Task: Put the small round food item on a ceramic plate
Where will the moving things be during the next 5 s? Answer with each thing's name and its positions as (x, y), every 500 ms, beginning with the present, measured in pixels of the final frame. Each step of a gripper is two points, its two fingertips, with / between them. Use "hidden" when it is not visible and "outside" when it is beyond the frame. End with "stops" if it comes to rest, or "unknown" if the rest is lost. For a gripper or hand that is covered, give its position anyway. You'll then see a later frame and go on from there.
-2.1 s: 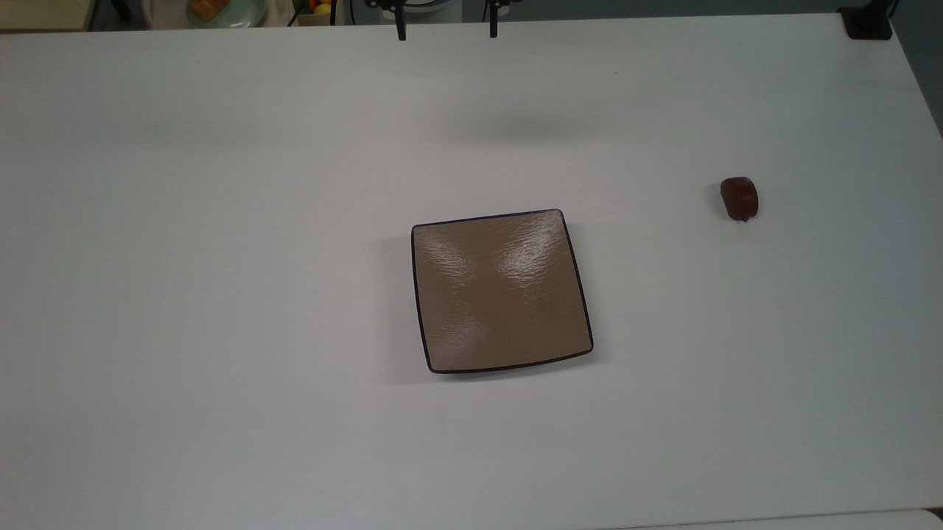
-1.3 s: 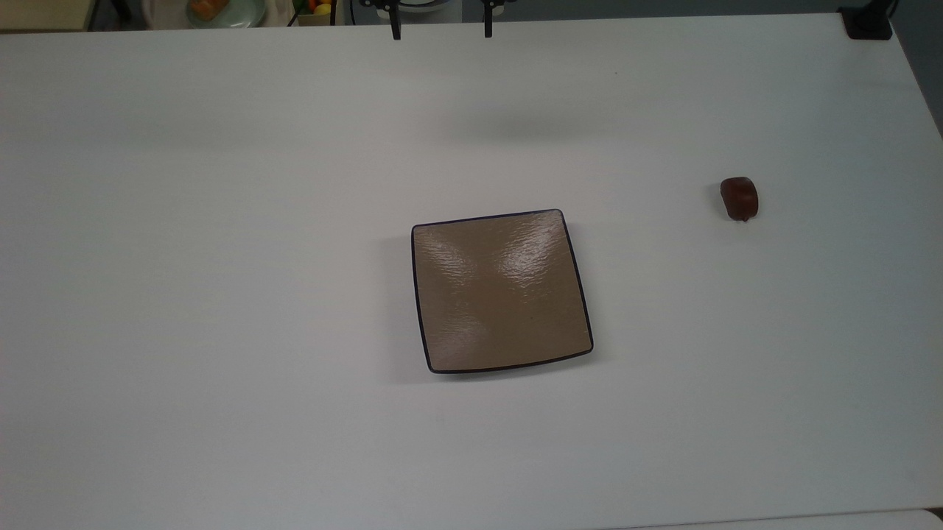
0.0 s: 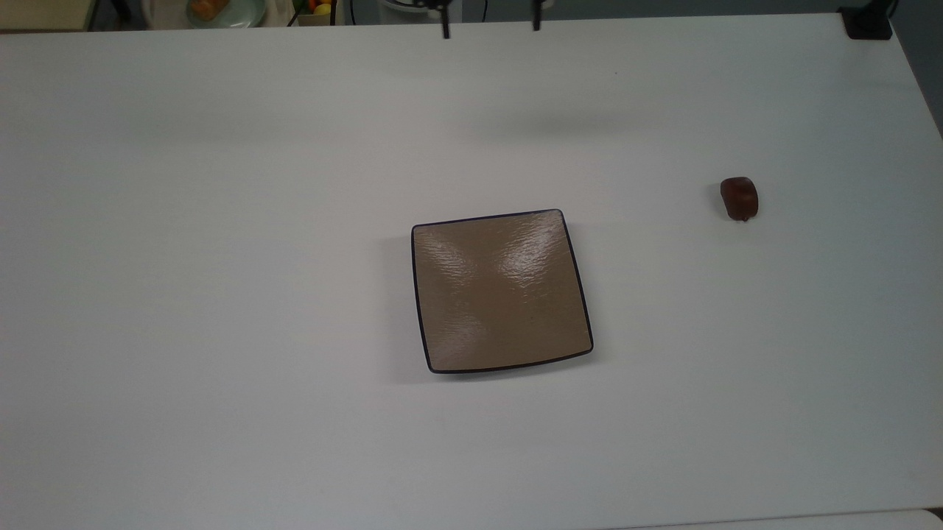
small reddish-brown sausage: (740, 199) (740, 199) (740, 199) (740, 199) (740, 199) (740, 199) (740, 199) (740, 199) (740, 199) (741, 197) (736, 175)
gripper: (449, 36)/(531, 31) (534, 20)/(615, 17) (614, 18)/(692, 15) (657, 60)/(730, 56) (692, 113)/(759, 106) (708, 152)/(770, 146) (708, 181)/(767, 176) (710, 198)/(770, 192) (713, 202)/(758, 197) (730, 204)/(740, 203) (727, 184)/(736, 183)

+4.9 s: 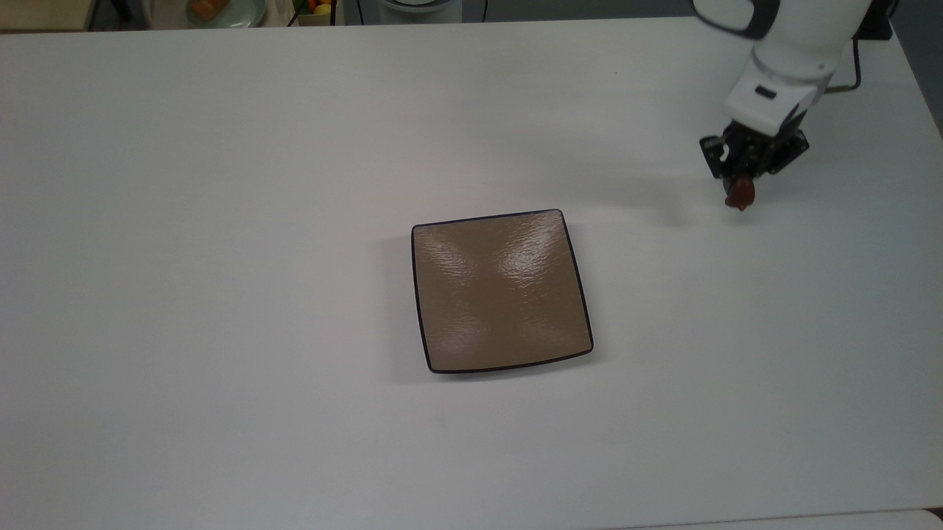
small reddish-brown sausage: (741, 187) (704, 113) (595, 53) (493, 81) (479, 185) (488, 259) (501, 292) (504, 299) stops
gripper: (729, 192)/(738, 191) (695, 119)/(705, 118) (584, 60)/(595, 58) (482, 88)/(493, 85) (470, 198)/(480, 195) (479, 271)/(488, 269) (492, 298)/(501, 295) (478, 308)/(522, 296) (471, 309)/(534, 292) (439, 228)/(512, 212) (345, 79)/(430, 70)

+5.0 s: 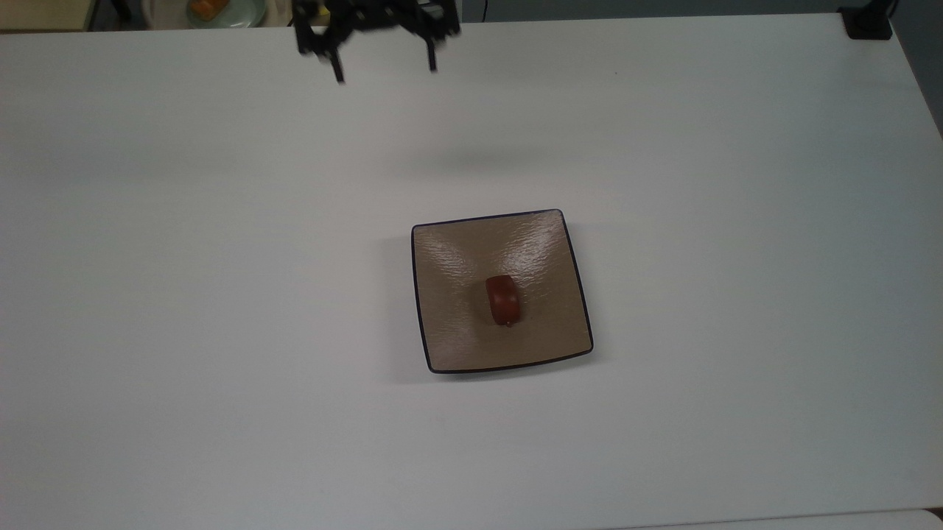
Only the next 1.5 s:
gripper: (343, 76)/(428, 67) outside outside (384, 36)/(465, 29)

